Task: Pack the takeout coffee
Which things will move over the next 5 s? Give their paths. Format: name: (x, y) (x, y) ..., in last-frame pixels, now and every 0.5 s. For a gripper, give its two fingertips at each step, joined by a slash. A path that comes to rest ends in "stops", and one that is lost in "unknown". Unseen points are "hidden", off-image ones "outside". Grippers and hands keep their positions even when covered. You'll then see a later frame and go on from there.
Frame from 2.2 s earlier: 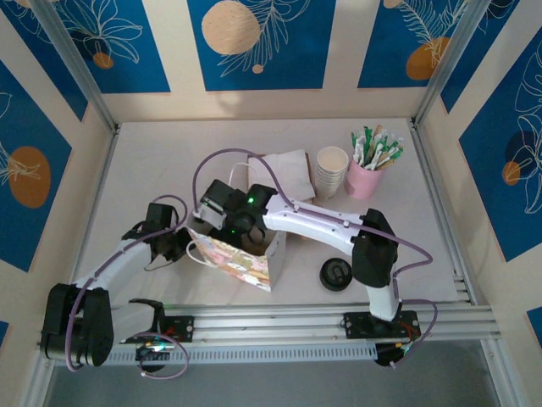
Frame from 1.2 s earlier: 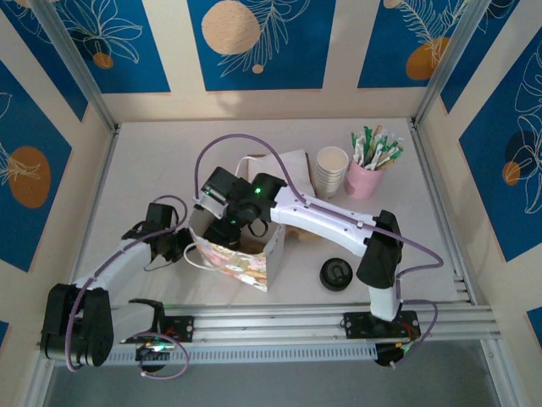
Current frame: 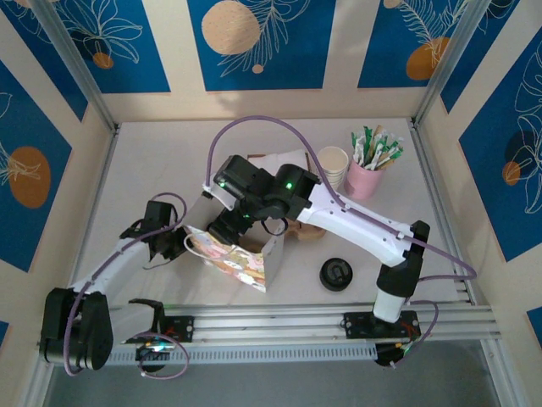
paper-wrapped straw: (370, 159) (370, 159) (370, 159) (370, 159) hidden (370, 159) (370, 158) (370, 148) (357, 141) (320, 162) (282, 183)
robot's left gripper: (186, 247)/(199, 240) (185, 246)/(198, 239) (185, 247)/(198, 239) (183, 244)/(196, 236) (173, 230)/(187, 223) (164, 224)/(179, 217) stops
robot's right gripper: (219, 232)/(237, 206) (225, 231)/(242, 207) (232, 229)/(249, 205) (253, 196)/(276, 174) (335, 144)/(364, 143) (380, 148)/(394, 155) (373, 151)/(381, 155) (374, 145)/(374, 146) (400, 123)/(401, 124) (327, 180)/(327, 179) (271, 220)/(274, 216)

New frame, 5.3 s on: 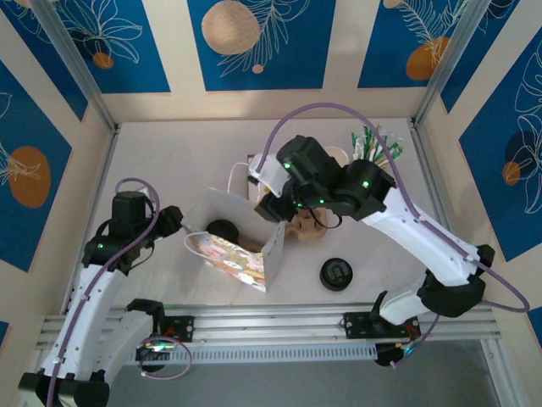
white paper napkin: (281, 178) (281, 178) (281, 178) (281, 178) (282, 178) (284, 144) (250, 144) (223, 172) (218, 196) (213, 220) (227, 231)
robot's right gripper: (259, 206)/(267, 191) (302, 127)/(320, 126) (272, 155)/(286, 154) (271, 172)/(285, 171) (278, 185)/(285, 184) (286, 147)/(287, 147) (277, 143)/(278, 143) (239, 197)/(240, 196) (243, 195)/(243, 195) (243, 223)/(244, 223) (246, 230)/(258, 215)

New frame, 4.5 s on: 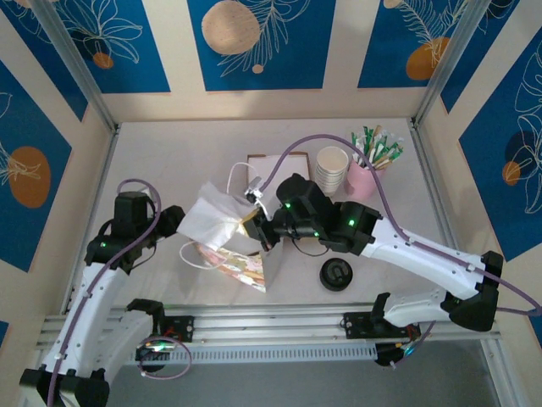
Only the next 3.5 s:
white paper napkin: (213, 220) (227, 231) (232, 235) stops
robot's left gripper: (164, 223)/(181, 215) (164, 222)/(181, 214) (145, 210)/(175, 199) (124, 215)/(155, 199) (125, 219)/(156, 207) (138, 206)/(169, 199) (150, 198)/(180, 196) (156, 192)/(186, 192)
robot's right gripper: (244, 224)/(244, 223) (246, 230)/(259, 214) (269, 207)/(297, 179) (357, 184)/(390, 187) (351, 195)/(380, 198) (348, 191)/(374, 191) (343, 190)/(370, 190) (343, 190)/(370, 189)

